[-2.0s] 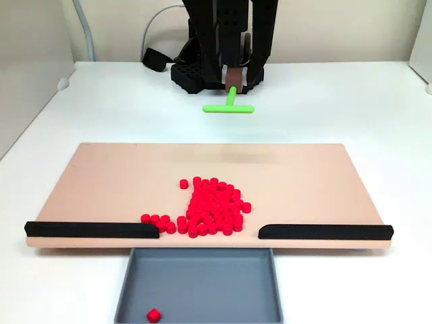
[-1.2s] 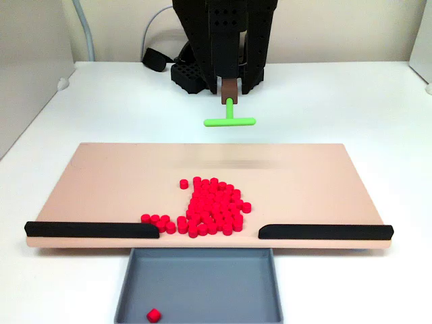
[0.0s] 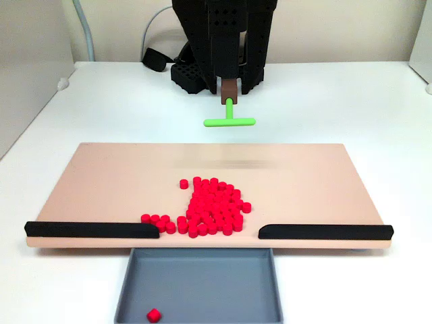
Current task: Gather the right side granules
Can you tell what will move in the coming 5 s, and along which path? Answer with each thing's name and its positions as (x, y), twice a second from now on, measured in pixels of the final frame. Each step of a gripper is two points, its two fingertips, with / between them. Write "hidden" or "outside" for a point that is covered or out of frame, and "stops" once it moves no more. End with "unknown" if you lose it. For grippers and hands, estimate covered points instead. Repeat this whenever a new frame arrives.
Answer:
green T-shaped pusher with brown handle: (229, 105) (229, 105) (229, 105) (229, 103) (217, 99) (190, 92) (175, 89) (163, 89) (150, 92) (134, 103) (113, 119)
gripper: (238, 92)/(227, 91) (237, 92)/(227, 91) (238, 92)/(226, 91) (233, 94)/(221, 94) (205, 72)/(193, 73) (176, 71)/(166, 74) (160, 72)/(151, 76) (145, 75)/(137, 79) (130, 78)/(125, 83) (116, 92)/(109, 97) (96, 106)/(88, 111)

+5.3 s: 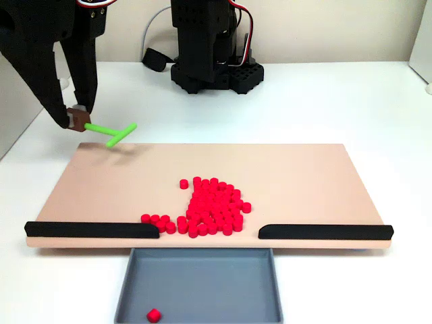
green T-shaped pusher with brown handle: (101, 128) (98, 148) (97, 168) (101, 180) (98, 188) (96, 198) (101, 202) (107, 204) (113, 204) (118, 203) (124, 203)
red cylindrical granule: (145, 219) (145, 219) (145, 219) (145, 219) (145, 219) (145, 219) (145, 219) (145, 219) (145, 219) (148, 220) (154, 220)
gripper: (82, 117)/(73, 122) (75, 135)/(66, 140) (74, 156)/(65, 163) (80, 170)/(72, 177) (76, 178)/(68, 185) (70, 188)/(62, 196) (78, 194)/(70, 201) (81, 195)/(73, 203) (87, 196)/(79, 204) (94, 196)/(87, 204) (99, 197)/(92, 205)

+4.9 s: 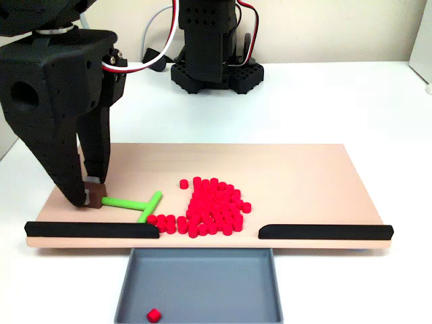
green T-shaped pusher with brown handle: (122, 203) (131, 205) (136, 205) (141, 206) (146, 207) (150, 206) (154, 205) (157, 204) (141, 200) (133, 161) (169, 115)
red cylindrical granule: (193, 232) (193, 232) (193, 232) (193, 232) (193, 233) (198, 274) (195, 304) (187, 308) stops
red cylindrical granule: (203, 229) (203, 229) (203, 229) (203, 229) (203, 230) (204, 233) (205, 259) (206, 299) (217, 290) stops
red cylindrical granule: (152, 220) (162, 222) (167, 223) (172, 224) (177, 225) (181, 226) stops
red cylindrical granule: (161, 220) (171, 219) (174, 219) (177, 219) (180, 219) (184, 219) (187, 220) stops
red cylindrical granule: (171, 220) (180, 217) (180, 215) (181, 214) (182, 213) (186, 213) (190, 214) stops
gripper: (99, 197)/(92, 205) (106, 198)/(100, 206) (111, 199)/(105, 208) (116, 200)/(110, 208) (120, 201)/(114, 209) (123, 199)/(118, 207) (126, 198)/(120, 207) (128, 197)/(123, 206) (112, 191)/(106, 199) (100, 153)/(93, 159) (164, 100)/(151, 102)

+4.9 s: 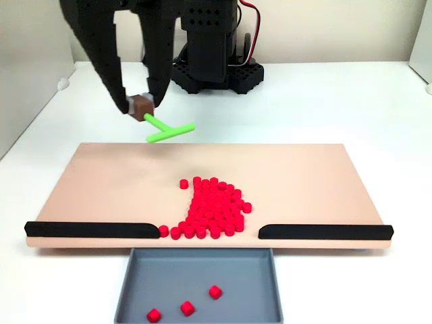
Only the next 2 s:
green T-shaped pusher with brown handle: (159, 121) (209, 94) (217, 97) (223, 104) (221, 104)
gripper: (147, 110)/(135, 113) (217, 84)/(205, 84) (227, 87)/(215, 86) (233, 93)/(221, 92) (232, 93)/(220, 92)

